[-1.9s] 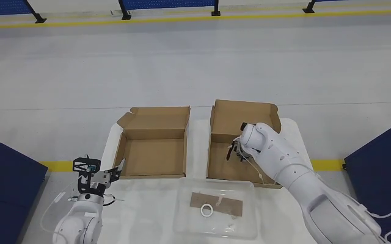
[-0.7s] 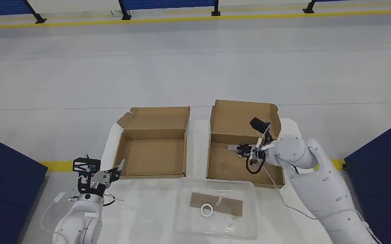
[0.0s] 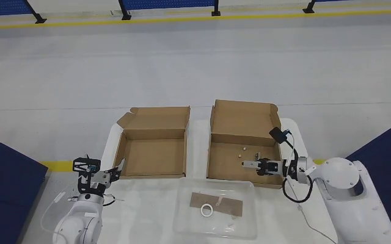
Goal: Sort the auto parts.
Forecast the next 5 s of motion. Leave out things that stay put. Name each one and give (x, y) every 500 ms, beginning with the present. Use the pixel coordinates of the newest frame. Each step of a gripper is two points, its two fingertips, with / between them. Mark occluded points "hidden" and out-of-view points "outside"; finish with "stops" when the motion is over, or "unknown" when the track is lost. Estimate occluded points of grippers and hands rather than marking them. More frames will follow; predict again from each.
robot's left gripper: (89, 155)/(128, 159) (89, 155)/(128, 159) (89, 155)/(128, 159) (123, 152)/(157, 172) (138, 150)/(169, 180) (156, 161)/(179, 199) (182, 174)/(197, 217) (197, 180)/(203, 223) (204, 185)/(204, 226) (205, 186)/(203, 225) (205, 189)/(204, 227)
robot's right gripper: (242, 163)/(256, 167) (266, 184)/(261, 181) stops

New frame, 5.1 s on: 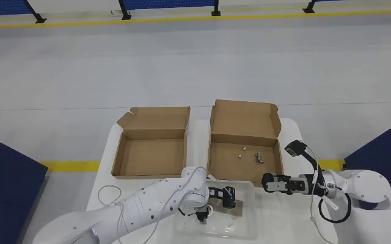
white plastic ring: (206, 210) (206, 210) (206, 210) (206, 210) (206, 210) (206, 211) (207, 209) (210, 208) (209, 203) (204, 195) (200, 187)
robot's left gripper: (206, 189)/(204, 226) (207, 190)/(206, 225) (207, 200)/(206, 213) (207, 203)/(206, 212) (207, 203)/(207, 210) (206, 205)/(206, 208) (208, 204)/(208, 205) (214, 202)/(214, 203) (221, 193)/(221, 195) (209, 185)/(209, 186) (211, 175)/(211, 177)

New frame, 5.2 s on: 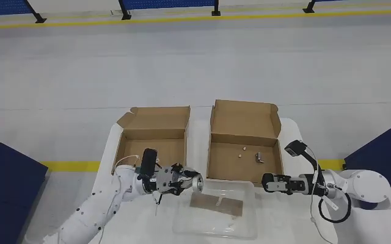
white plastic ring: (198, 184) (199, 181) (167, 164) (157, 162) (147, 159) (143, 161) (140, 164) (132, 164) (139, 165) (143, 164) (148, 156)
robot's left gripper: (201, 176)/(201, 177) (202, 172)/(202, 174) (172, 151)/(172, 154) (162, 150)/(162, 153) (157, 144)/(156, 147) (153, 143)/(153, 145) (165, 150)/(165, 153) (137, 147)/(136, 150) (156, 149)/(155, 152) (149, 149)/(148, 152) (152, 147)/(151, 150)

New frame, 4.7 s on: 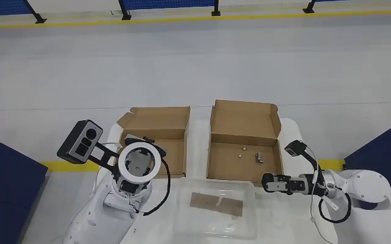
white plastic ring: (139, 162) (153, 151) (165, 140) (176, 135) (174, 135) (168, 134) (161, 134) (158, 136) (152, 142) (151, 147) (154, 150)
robot's left gripper: (149, 146)/(148, 149) (160, 139)/(159, 142) (170, 129)/(170, 131) (179, 126)/(180, 127) (173, 127)/(174, 128) (161, 129)/(162, 129) (158, 130)/(159, 130) (153, 132)/(154, 132) (151, 148)/(152, 148) (151, 151)/(152, 151) (157, 151)/(157, 150)

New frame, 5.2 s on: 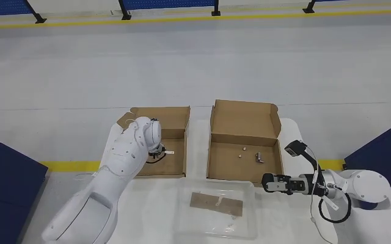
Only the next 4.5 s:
white plastic ring: (155, 152) (156, 154) (159, 157) (161, 159) stops
robot's left gripper: (157, 152)/(158, 152) (158, 154)/(158, 154) (158, 157)/(159, 156) (152, 157)/(165, 155) (147, 148)/(175, 145) (152, 142)/(180, 141) (167, 141)/(188, 137) (178, 157)/(186, 155) (176, 165)/(184, 165) (176, 165)/(183, 166)

